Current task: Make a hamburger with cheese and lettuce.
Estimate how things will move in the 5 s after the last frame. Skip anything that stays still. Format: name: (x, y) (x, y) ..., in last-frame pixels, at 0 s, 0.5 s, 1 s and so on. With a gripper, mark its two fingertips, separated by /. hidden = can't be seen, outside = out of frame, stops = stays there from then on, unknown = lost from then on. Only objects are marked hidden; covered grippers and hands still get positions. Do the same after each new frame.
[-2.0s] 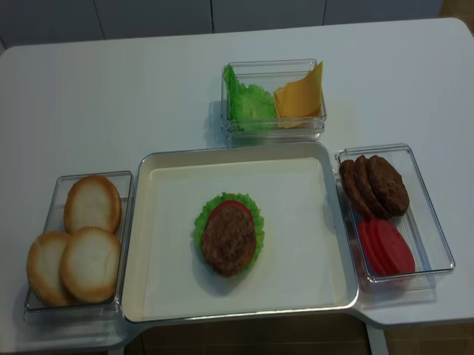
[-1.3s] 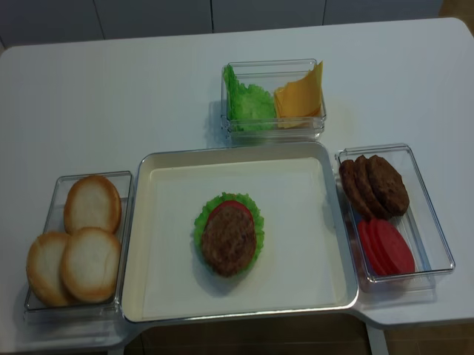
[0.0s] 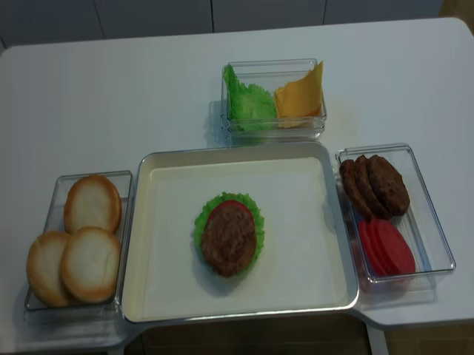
black robot gripper: outside outside (410, 117)/(418, 111) (386, 105)/(395, 100) (346, 85)/(355, 81) (314, 70)/(323, 67) (313, 72)/(321, 70) (314, 74)/(319, 73) (316, 72)/(320, 70) (318, 69)/(321, 68) (318, 69)/(322, 67)

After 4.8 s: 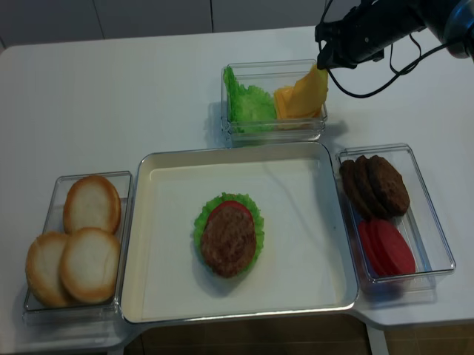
yellow cheese slice: (308, 92) (308, 92) (308, 92) (312, 85) (307, 79) (302, 74) (313, 51) (327, 55) (306, 103) (263, 160) (234, 207)
black robot gripper: (318, 68)/(322, 67) (318, 69)/(322, 68) (318, 71)/(322, 69) (319, 61)/(323, 60) (311, 54)/(315, 52) (303, 46)/(306, 44) (313, 22)/(316, 20) (325, 24)/(329, 21) (300, 74)/(304, 71) (252, 135)/(256, 133) (221, 182)/(225, 180)

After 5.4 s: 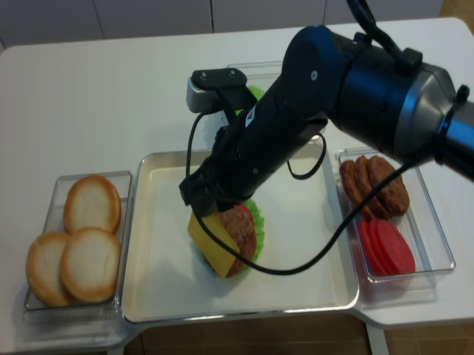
yellow cheese slice: (213, 241) (214, 246) (222, 247) (226, 244) (227, 241) (228, 237) stops
black robot gripper: (199, 216)/(203, 214) (203, 218)/(207, 216) (217, 216)/(221, 215) (226, 212)/(230, 211) (231, 210)/(236, 209) (236, 208)/(241, 207) (232, 209)/(243, 208) (235, 199)/(255, 203) (305, 157)/(331, 161) (401, 123)/(443, 118) outside

